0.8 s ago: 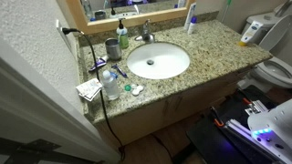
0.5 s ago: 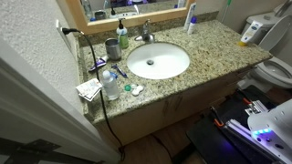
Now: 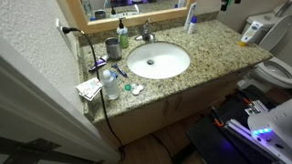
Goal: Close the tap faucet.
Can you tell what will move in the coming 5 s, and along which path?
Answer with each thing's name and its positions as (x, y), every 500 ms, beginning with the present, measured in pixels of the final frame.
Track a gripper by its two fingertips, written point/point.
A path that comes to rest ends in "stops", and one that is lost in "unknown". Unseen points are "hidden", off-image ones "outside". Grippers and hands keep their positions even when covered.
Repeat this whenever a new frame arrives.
black robot gripper: (223, 11)/(237, 4) (216, 15)/(230, 9) (197, 16)/(211, 12) (178, 16)/(191, 14) (161, 16)/(174, 15) (154, 19)/(168, 18) (147, 20)/(161, 20) (143, 20)/(156, 20) (142, 21)/(155, 21) (143, 22)/(153, 23) (146, 23)/(152, 24)

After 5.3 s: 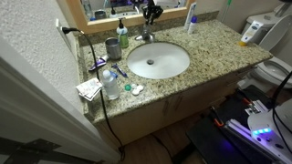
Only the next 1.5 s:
black robot gripper: (147, 24)/(151, 25) (150, 31)/(153, 31) (149, 32)/(153, 32) (150, 36)/(160, 36)

